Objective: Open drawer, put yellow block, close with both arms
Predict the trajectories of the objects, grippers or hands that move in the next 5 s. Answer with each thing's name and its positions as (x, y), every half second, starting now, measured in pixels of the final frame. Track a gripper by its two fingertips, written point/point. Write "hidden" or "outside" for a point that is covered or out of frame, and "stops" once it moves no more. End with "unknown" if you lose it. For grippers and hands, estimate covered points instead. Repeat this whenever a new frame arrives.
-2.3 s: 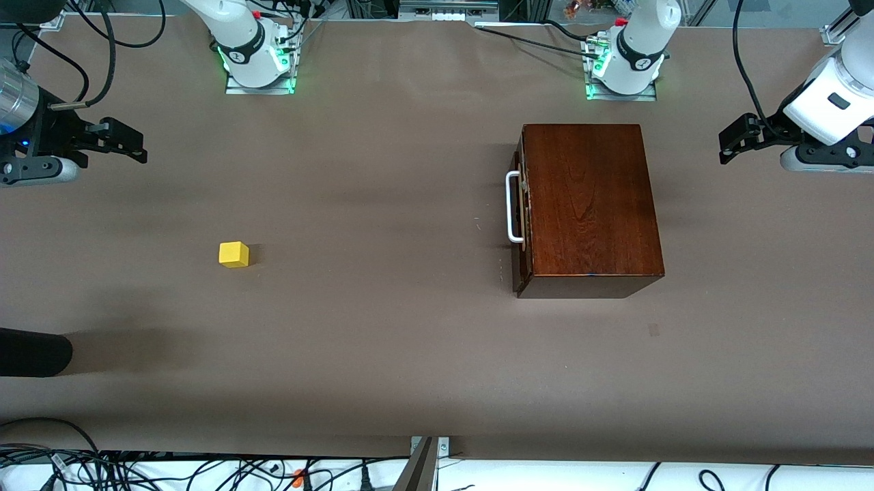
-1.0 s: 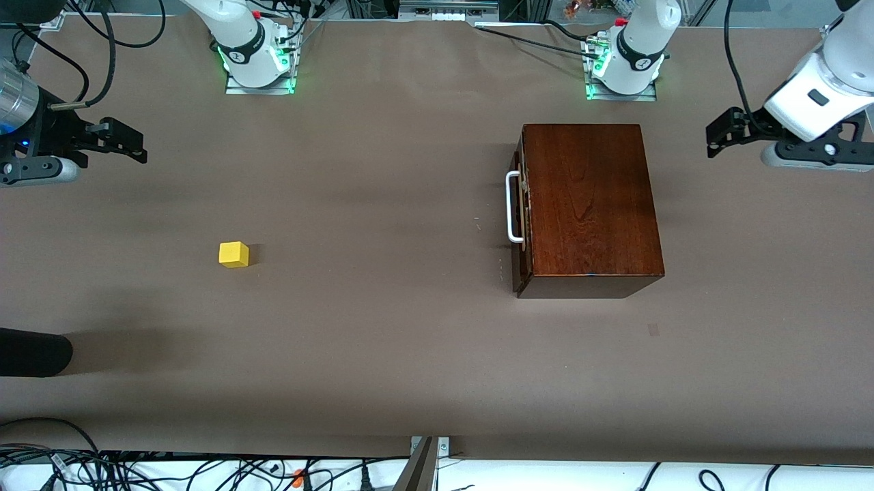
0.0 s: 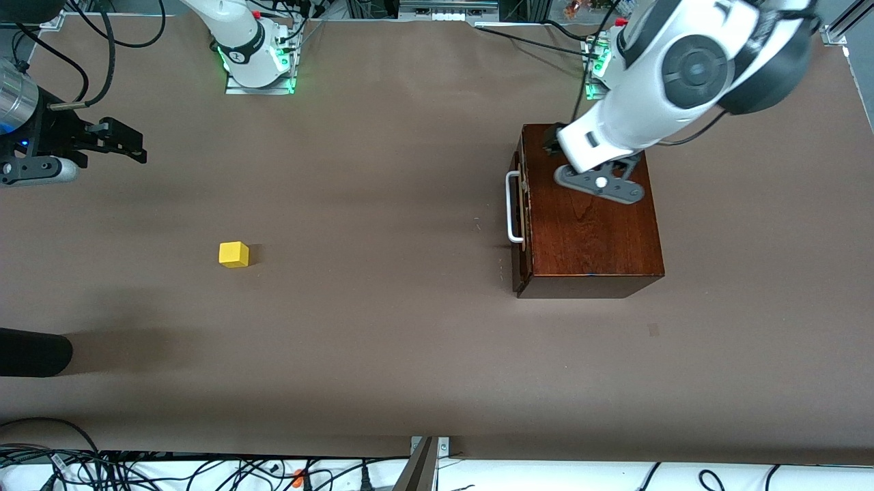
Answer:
wooden drawer with white handle: (564, 207) (564, 207) (564, 207) (564, 207) (564, 207) (564, 207) (559, 207) (539, 207) (523, 207) stops
robot's left gripper: (552, 152)/(597, 165) (491, 161)/(535, 168) (477, 175)/(519, 179) (473, 189)/(513, 192) (480, 202)/(517, 201) (475, 199)/(511, 196) (472, 201)/(508, 197) (443, 195)/(479, 193) (432, 191)/(469, 191) (429, 191)/(466, 191) (415, 185)/(454, 185)
robot's right gripper: (88, 162)/(142, 158) (88, 162)/(142, 158) (85, 165)/(140, 161) (79, 173)/(134, 165) (80, 179)/(135, 167) (126, 222)/(173, 211) (162, 256)/(204, 245) (197, 265)/(233, 257) (210, 261)/(244, 254) (220, 259)/(240, 255) (220, 263)/(241, 256)

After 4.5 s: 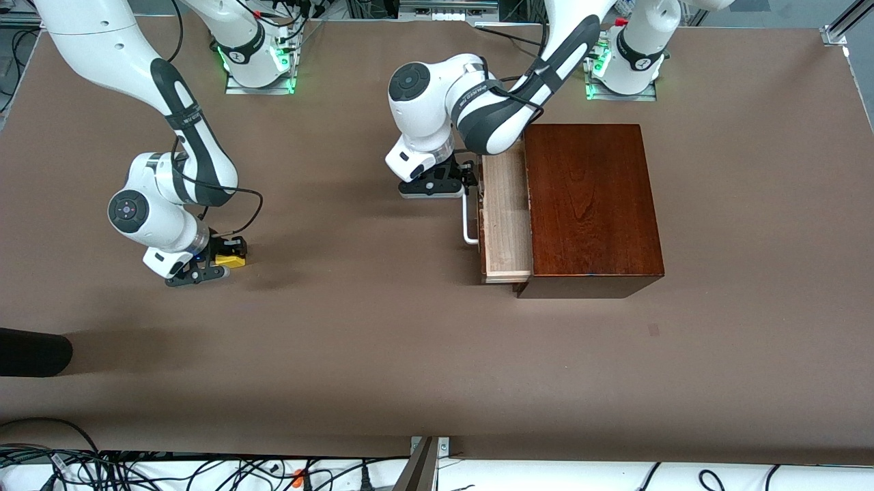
yellow block: (231, 255) (235, 256) (286, 247) (340, 236) (396, 210) (452, 171) (488, 171) (502, 172) (501, 176) (497, 183) (498, 187)
robot's left gripper: (427, 191)/(465, 190) (416, 185)/(455, 184) (450, 158)/(495, 157) (519, 176)/(569, 187) (619, 203)/(672, 212) (683, 218)/(735, 217) (711, 207)/(764, 205) (713, 206)/(766, 204) (710, 203)/(762, 202) stops
robot's right gripper: (220, 259)/(240, 255) (222, 263)/(242, 256) (255, 260)/(275, 249) (319, 247)/(336, 231) (402, 216)/(413, 196) (461, 170)/(466, 148) (489, 190)/(492, 169) (506, 182)/(507, 162) (501, 188)/(500, 169) (498, 193)/(497, 174) (498, 198)/(498, 179)

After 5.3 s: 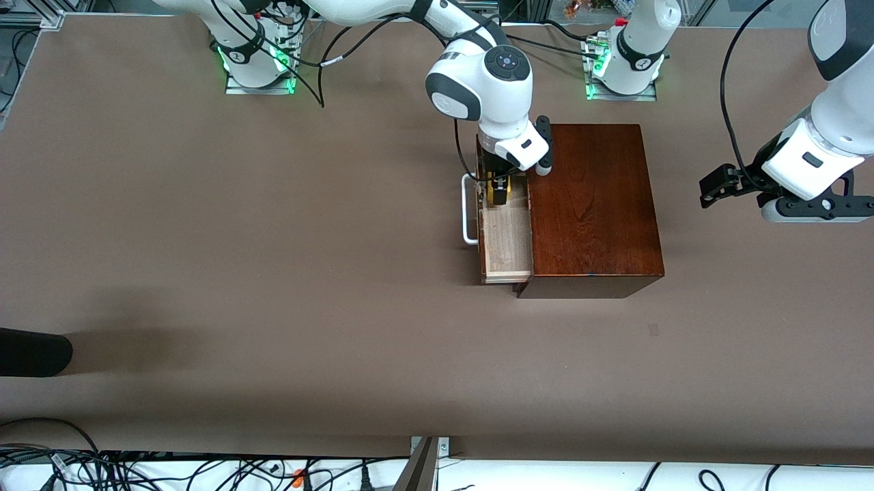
robot's left gripper: (704, 202)/(757, 202) (704, 202)/(757, 202) (704, 202)/(756, 202) (703, 202)/(756, 202) (677, 196)/(730, 200) (540, 149)/(584, 172) (449, 156)/(466, 196) (437, 171)/(437, 208) (451, 177)/(447, 213) (462, 179)/(459, 215) (463, 181)/(459, 217)
robot's right gripper: (498, 203)/(498, 175) (472, 189)/(480, 151) (315, 250)/(349, 208) (195, 237)/(243, 207) (134, 179)/(183, 165) (124, 174)/(175, 165) (90, 166)/(146, 159) (90, 166)/(145, 160) (100, 166)/(155, 158) stops

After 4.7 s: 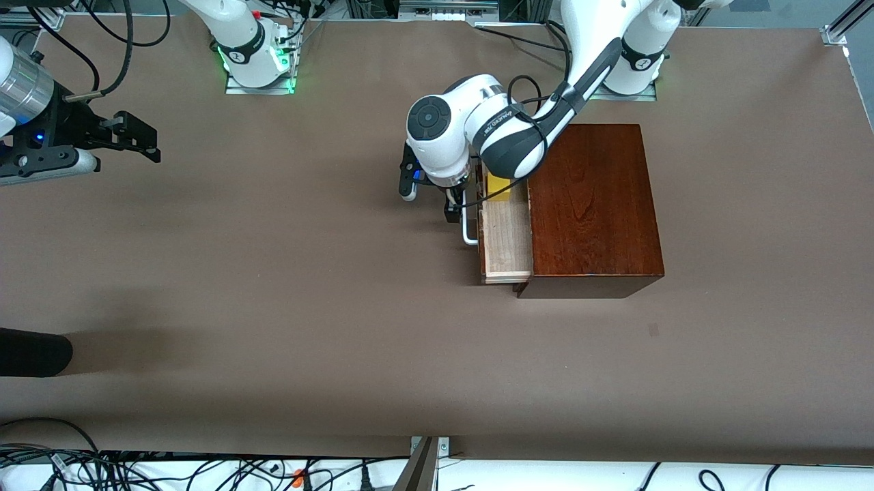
wooden drawer with white handle: (520, 207) (520, 207) (520, 207) (525, 207) (549, 207) (561, 207) stops
robot's left gripper: (462, 179)/(458, 215) (462, 181)/(458, 217) (454, 184)/(448, 219) (462, 186)/(457, 221) (486, 192)/(485, 228) (499, 201)/(499, 238) (501, 202)/(502, 240) (497, 175)/(511, 214) (592, 174)/(629, 210) (679, 196)/(735, 217) (732, 188)/(790, 192)

